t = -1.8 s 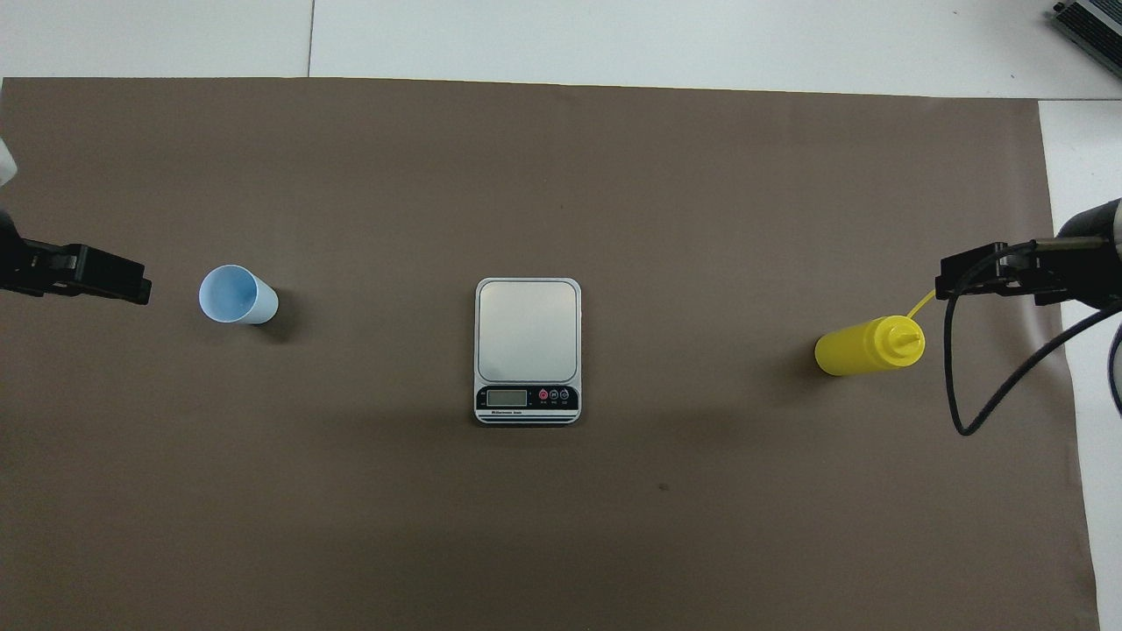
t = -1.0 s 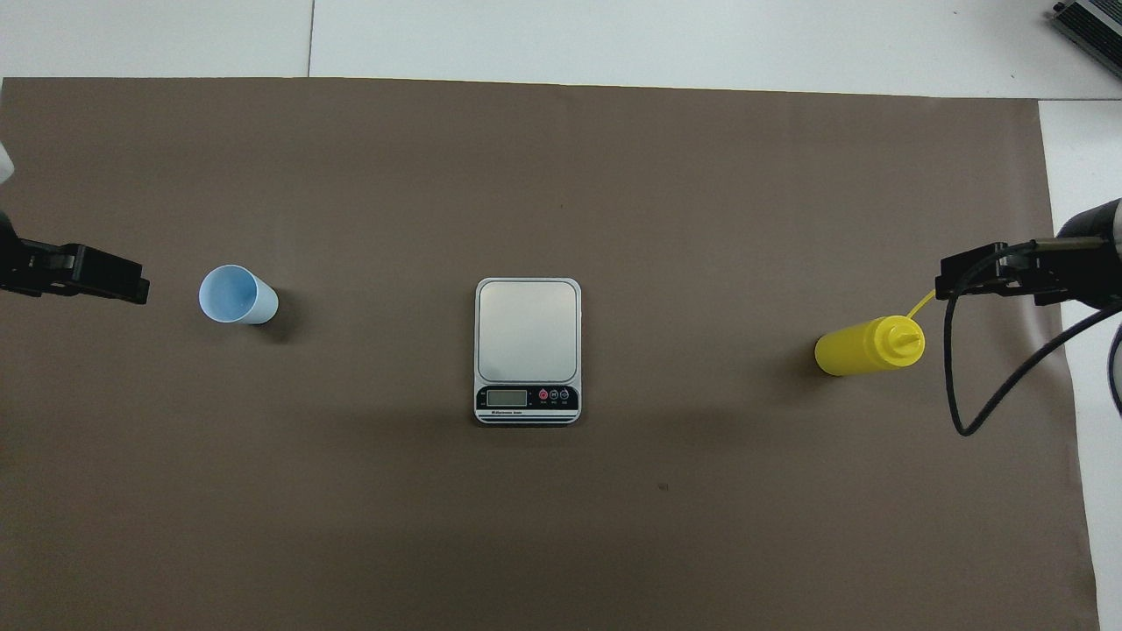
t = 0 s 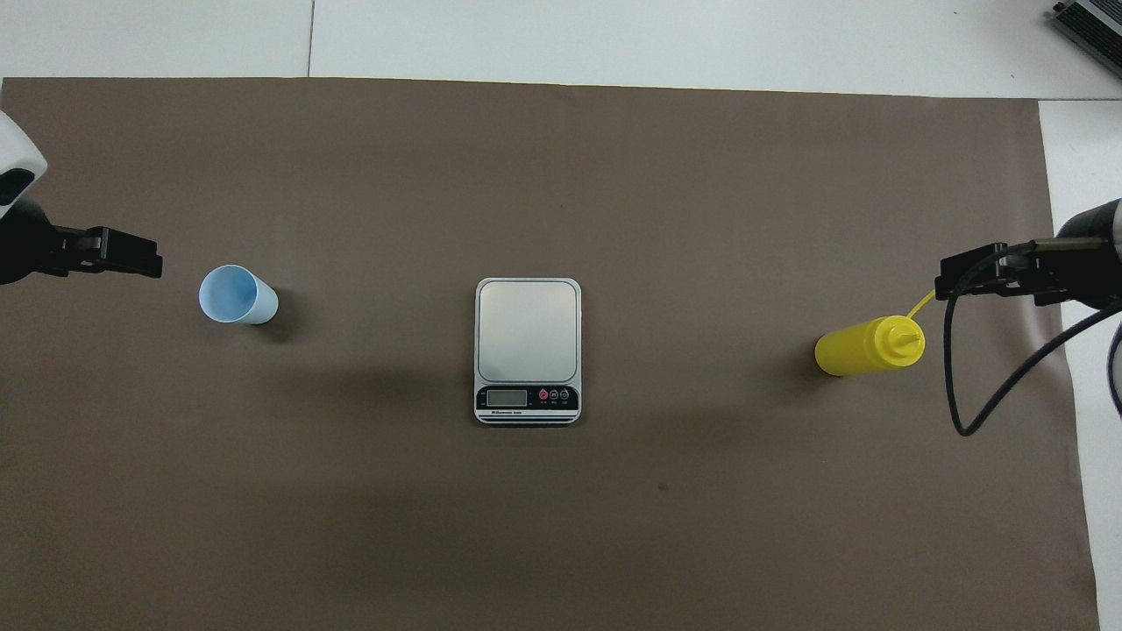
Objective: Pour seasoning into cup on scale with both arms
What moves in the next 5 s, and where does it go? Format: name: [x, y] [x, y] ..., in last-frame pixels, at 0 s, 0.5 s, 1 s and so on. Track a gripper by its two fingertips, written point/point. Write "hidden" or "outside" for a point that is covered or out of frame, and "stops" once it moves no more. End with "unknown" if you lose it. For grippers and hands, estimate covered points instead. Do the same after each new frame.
light blue cup: [238, 296] [238, 296] [238, 296] [238, 296] [239, 296] [236, 293] [227, 283] [249, 269] [360, 280] [460, 297] [513, 309]
robot's left gripper: [148, 264]/[58, 264] [178, 258]/[102, 266] [203, 276]/[134, 288] [232, 292]/[168, 305] [239, 293]/[176, 306] [227, 300]/[204, 304] [195, 283]/[193, 283] [218, 269]/[215, 269] [326, 279]/[323, 279] [441, 303]/[439, 304] [495, 314]/[493, 314]

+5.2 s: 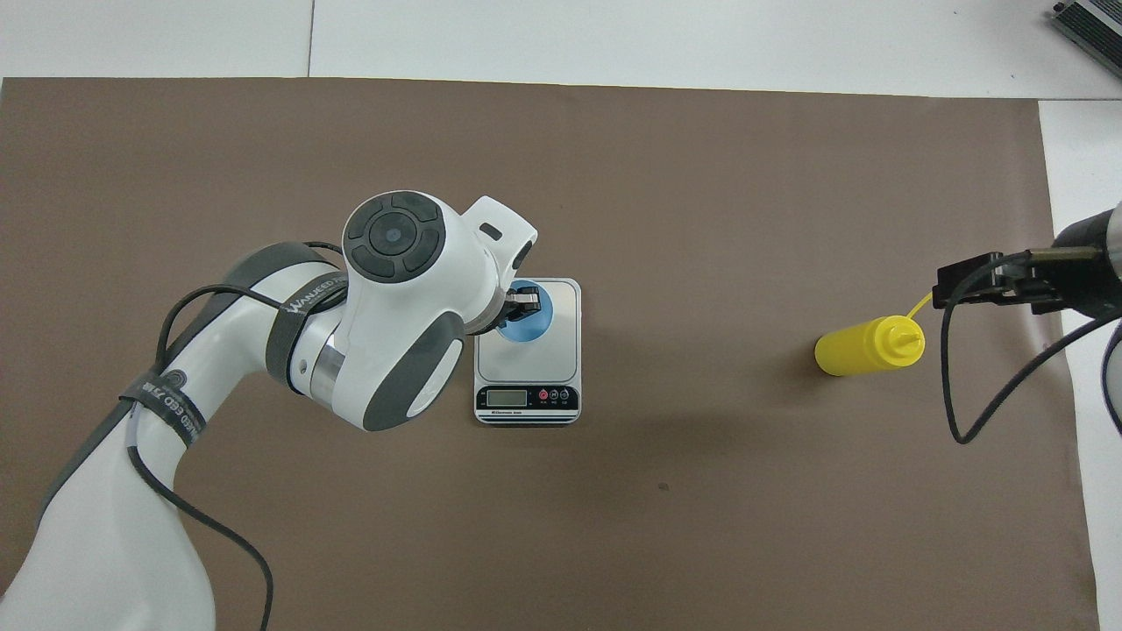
robot's left gripper: [498, 317]/[496, 317] [503, 324]/[501, 324] [504, 327]/[501, 328] [514, 325]/[493, 328] [508, 291]/[438, 301] [421, 273]/[342, 288] [314, 282]/[224, 292] [239, 288]/[147, 293] [169, 292]/[76, 291] [121, 319]/[25, 311] [119, 321]/[20, 313]
robot's right gripper: [1034, 301]/[940, 296] [1033, 301]/[940, 296] [1033, 301]/[939, 297] [1033, 302]/[939, 297] [1034, 302]/[940, 297] [1036, 301]/[944, 308] [1069, 307]/[990, 338] [1066, 309]/[995, 354] stops

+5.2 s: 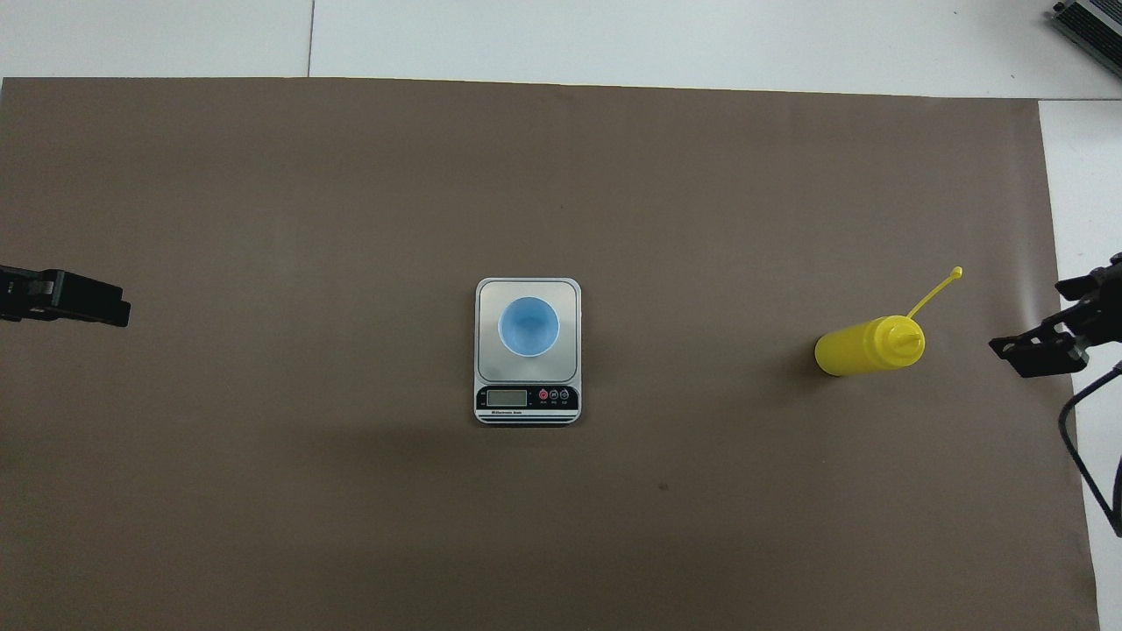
yellow squeeze bottle: [870, 345] [870, 345] [870, 345] [870, 345] [870, 345] [868, 342] [866, 338] [860, 327] [850, 307] [849, 291] [823, 275]
robot's right gripper: [1064, 291]/[1001, 345] [1024, 318]/[981, 373] [958, 334]/[932, 391] [926, 326]/[901, 382] [899, 321]/[874, 376] [869, 307]/[844, 364] [859, 314]/[842, 351] [850, 304]/[836, 338] [840, 286]/[826, 318] [830, 268]/[818, 301] [824, 256]/[816, 293]

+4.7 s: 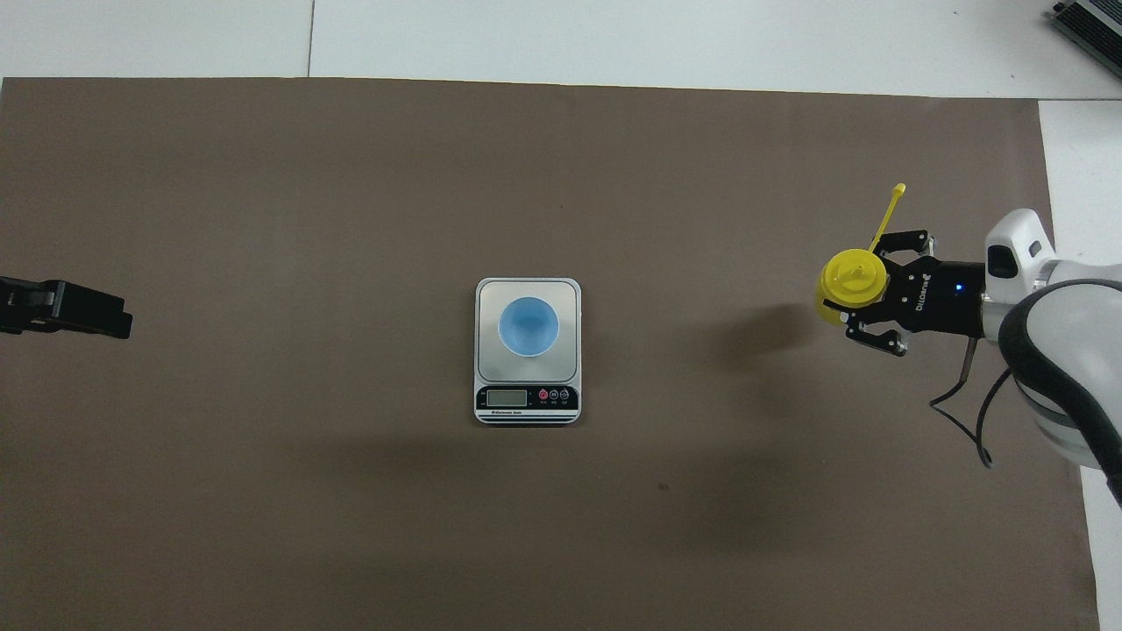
yellow squeeze bottle: [850, 286] [808, 269] [759, 256] [718, 247] [693, 235] [659, 257] [639, 264] stops
robot's right gripper: [834, 267]/[824, 301] [811, 252]/[802, 289] [764, 247]/[752, 284] [719, 228]/[713, 267] [673, 216]/[676, 253] [640, 239]/[648, 274] [620, 244]/[632, 277] stops

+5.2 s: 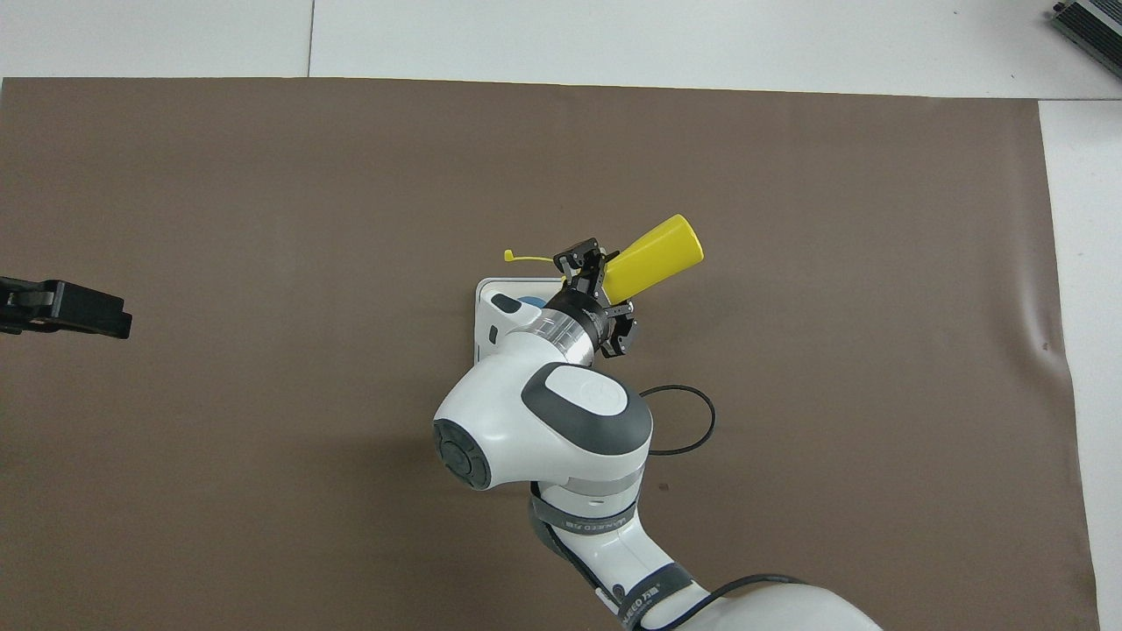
yellow squeeze bottle: [633, 266] [641, 260] [673, 254] [713, 249] [755, 244] [817, 249] [851, 262] [862, 303] [868, 326] [864, 334] [864, 338]
robot's right gripper: [614, 250]/[629, 281] [610, 243]/[623, 275] [653, 232]/[656, 269] [701, 224]/[691, 263] [760, 229]/[746, 267] [803, 234]/[790, 270] [836, 242]/[820, 276] [849, 281]/[834, 312] [861, 307]/[845, 336] [861, 307]/[838, 348] [868, 303]/[838, 358]

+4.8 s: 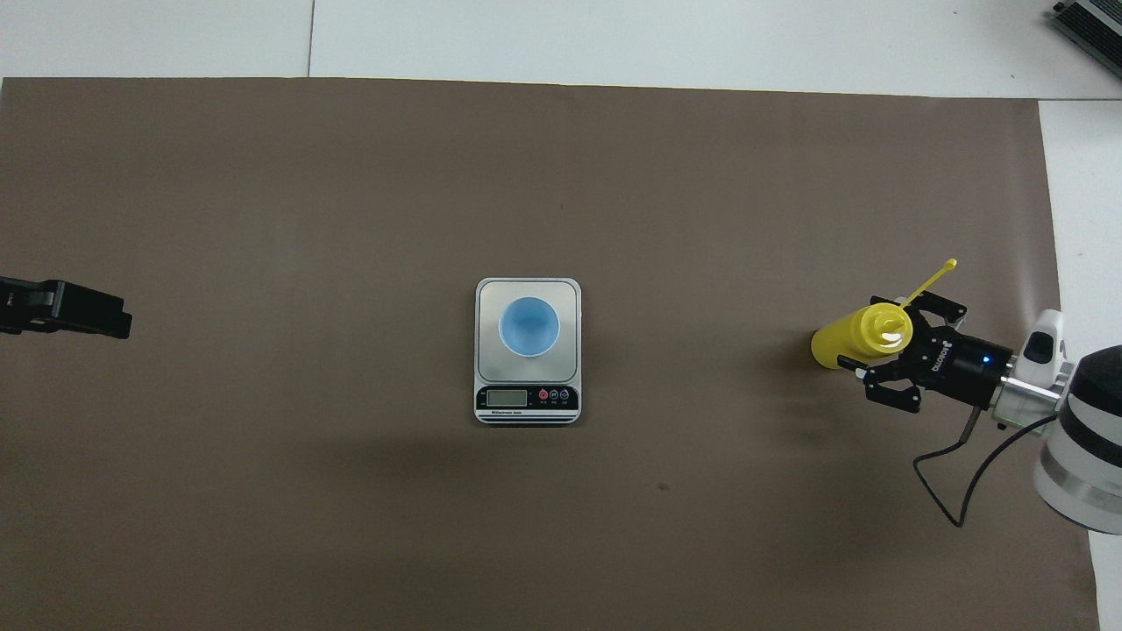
robot's right gripper: [869, 301]/[838, 355] [873, 320]/[848, 377] [903, 325]/[885, 387] [948, 299]/[932, 366] [1002, 289]/[994, 362] [1052, 280]/[1040, 358] [1020, 287]/[992, 362] [988, 307]/[927, 357] [986, 313]/[892, 324] [1007, 282]/[907, 278] [1021, 275]/[918, 266]

